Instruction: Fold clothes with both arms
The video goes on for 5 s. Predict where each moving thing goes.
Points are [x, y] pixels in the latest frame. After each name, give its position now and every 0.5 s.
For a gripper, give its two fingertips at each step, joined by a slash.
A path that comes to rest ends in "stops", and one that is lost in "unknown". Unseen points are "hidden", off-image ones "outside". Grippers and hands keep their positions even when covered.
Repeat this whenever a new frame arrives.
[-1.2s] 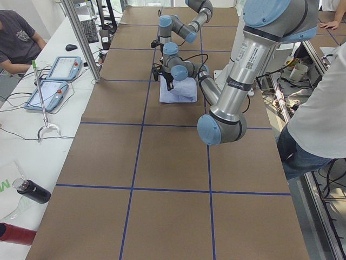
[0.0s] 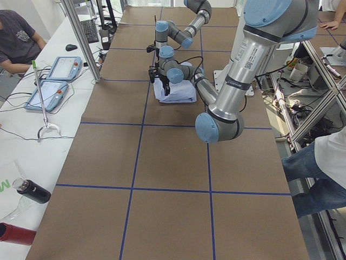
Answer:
robot's left gripper: [166, 95]/[164, 88] [158, 101]/[156, 90] [152, 108]/[152, 97] [151, 110]/[151, 99] [146, 111]/[147, 100] [131, 124]/[136, 112] [117, 157]/[126, 141] [121, 186]/[130, 167] [121, 199]/[131, 181] [127, 202]/[134, 182] [139, 190]/[143, 171]
robot's right gripper: [160, 75]/[164, 72] [166, 80]/[168, 75] [166, 88]/[166, 82] [159, 91]/[158, 83] [150, 82]/[150, 74] [147, 49]/[146, 42] [154, 16]/[151, 10] [161, 4]/outside [165, 7]/[164, 1] [169, 9]/[168, 3] [168, 11]/[169, 6]

